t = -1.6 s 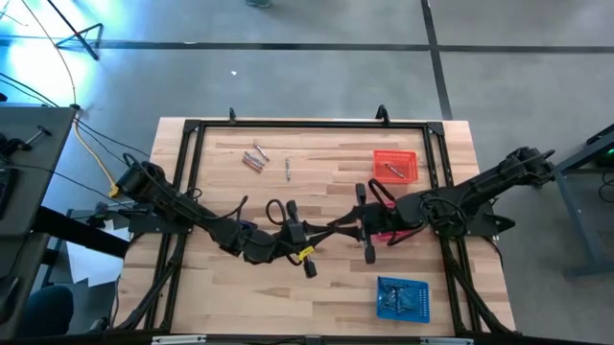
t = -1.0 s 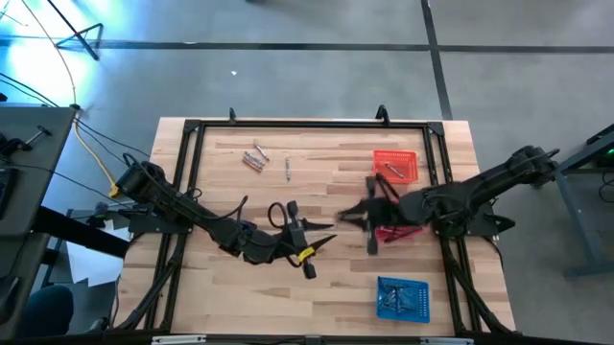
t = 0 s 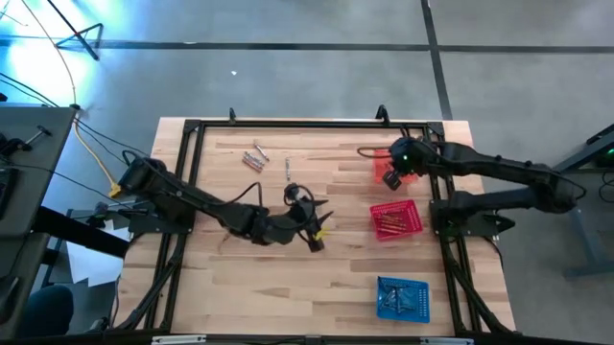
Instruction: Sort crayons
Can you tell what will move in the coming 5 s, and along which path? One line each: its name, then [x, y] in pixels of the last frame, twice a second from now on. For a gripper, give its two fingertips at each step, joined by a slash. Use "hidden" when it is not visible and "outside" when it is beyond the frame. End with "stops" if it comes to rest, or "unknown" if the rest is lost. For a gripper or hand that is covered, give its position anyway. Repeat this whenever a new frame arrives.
silver crayon: [288, 170] [288, 170] [288, 170] [288, 170] hidden [288, 170] hidden hidden hidden [337, 160] [347, 166]
robot's left gripper: [330, 201]/[334, 210] [329, 188]/[334, 196] [328, 185]/[333, 194] [328, 185]/[333, 194] [300, 170]/[305, 177] [284, 155]/[290, 159] [287, 165]/[293, 168] [289, 171]/[289, 171] [307, 157]/[307, 157] [341, 156]/[341, 156] [350, 163]/[350, 163]
robot's right gripper: [391, 162]/[391, 161] [388, 154]/[388, 154] [386, 161]/[387, 161] [386, 165]/[390, 162] [381, 156]/[386, 151] [381, 168]/[385, 163] [381, 175]/[383, 169] [380, 179]/[383, 173] [385, 171]/[389, 165] [357, 178]/[359, 171] [358, 176]/[357, 169]

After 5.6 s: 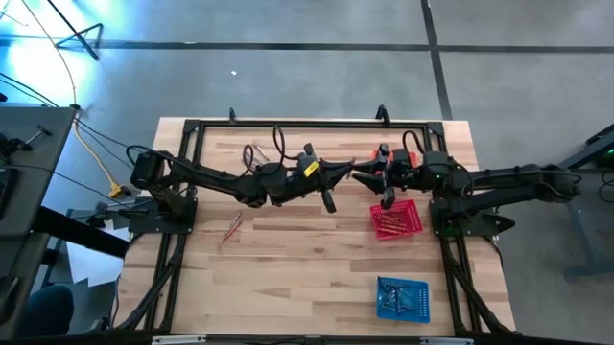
robot's left gripper: [354, 164]/[354, 164] [354, 164]/[354, 164] [354, 166]/[355, 169] [348, 166]/[351, 174] [348, 178]/[351, 186] [346, 187]/[349, 196] [266, 199]/[271, 206] [233, 222]/[239, 227] [225, 231]/[231, 237] [225, 237]/[231, 242] [227, 243]/[227, 243]
robot's right gripper: [353, 175]/[352, 168] [342, 174]/[342, 168] [341, 172]/[341, 172] [378, 155]/[378, 155] [391, 164]/[391, 164] [389, 173]/[393, 169] [371, 163]/[375, 157] [359, 179]/[362, 171] [357, 185]/[360, 178] stops

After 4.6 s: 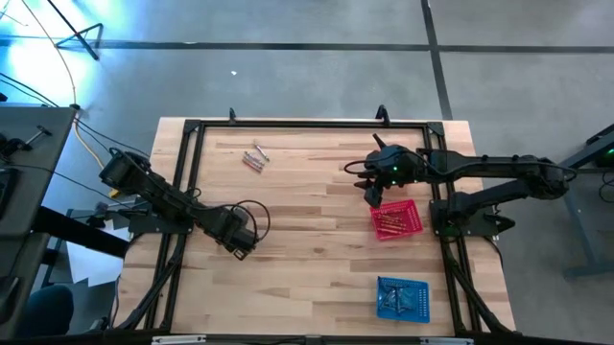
red crayon: hidden hidden [298, 209] [312, 209] [329, 208] [332, 207] [332, 205] [332, 206] [333, 206] [337, 203] [344, 198]
robot's left gripper: [225, 238]/[230, 243] [229, 242]/[230, 243] [285, 219]/[285, 219] [312, 214]/[312, 214] [329, 208]/[329, 209] [333, 211]/[333, 211] [334, 209]/[334, 209] [334, 208]/[334, 208] [334, 210]/[334, 210] [333, 209]/[335, 214] [332, 211]/[334, 218]
robot's right gripper: [355, 185]/[358, 178] [354, 184]/[357, 177] [367, 179]/[370, 172] [356, 208]/[357, 200] [349, 207]/[347, 199] [344, 208]/[342, 200] [341, 208]/[339, 200] [329, 211]/[328, 202] [327, 208]/[327, 207] [327, 209]/[327, 208] [347, 197]/[347, 197]

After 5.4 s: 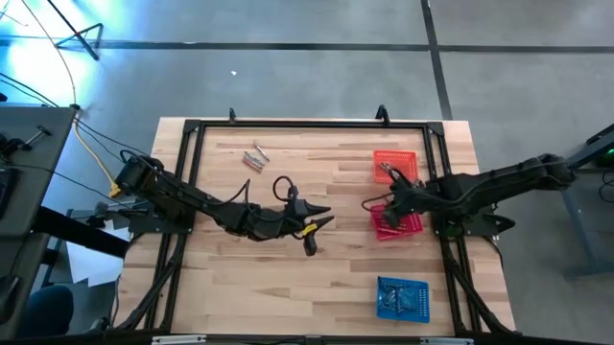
robot's left gripper: [332, 210]/[334, 216] [332, 210]/[334, 216] [331, 211]/[334, 217] [280, 207]/[283, 212] [229, 208]/[233, 212] [228, 207]/[232, 211] [229, 204]/[233, 209] [238, 209]/[241, 213] [239, 214]/[239, 214] [241, 212]/[241, 212] [275, 203]/[275, 203]
robot's right gripper: [386, 205]/[386, 205] [393, 219]/[393, 219] [391, 225]/[395, 221] [376, 211]/[379, 205] [374, 203]/[377, 197] stops

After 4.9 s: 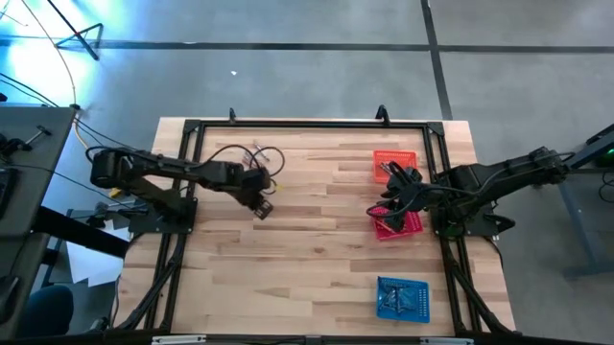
silver crayon: hidden [315, 188] [333, 182] [355, 175] [361, 173] [363, 175] [366, 179] [368, 184] [375, 177] [382, 170] [391, 158]
robot's left gripper: [260, 205]/[260, 205] [313, 187]/[313, 187] [330, 179]/[330, 179] [361, 173]/[361, 173] [364, 174]/[364, 174] [365, 171]/[365, 171] [369, 181]/[369, 182] [371, 184]/[371, 184] [371, 184]/[371, 186] [370, 182]/[371, 191] [370, 186]/[371, 196]
robot's right gripper: [378, 203]/[381, 197] [379, 192]/[383, 186] [378, 180]/[383, 173] [382, 183]/[387, 177] [366, 185]/[370, 178] [372, 189]/[377, 184] [364, 187]/[368, 182] [362, 187]/[364, 184] [362, 188]/[362, 188] [377, 174]/[377, 174] [393, 162]/[393, 162]

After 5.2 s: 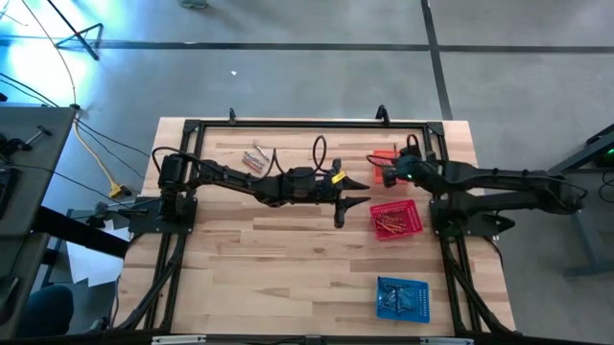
silver crayon: [395, 153] hidden hidden hidden hidden hidden hidden [384, 172] stops
robot's left gripper: [370, 188]/[371, 198] [370, 197]/[371, 207] [370, 200]/[370, 210] [347, 189]/[349, 198] [272, 156]/[277, 162] [266, 147]/[273, 151] [259, 149]/[267, 149] [262, 148]/[270, 146] [257, 149]/[263, 147] [257, 156]/[263, 155] [257, 160]/[258, 160]
robot's right gripper: [394, 161]/[394, 161] [386, 162]/[386, 162] [383, 167]/[388, 164] [378, 157]/[383, 154] [376, 165]/[380, 160] [372, 176]/[375, 171] [377, 170]/[381, 164] [380, 171]/[384, 165] stops

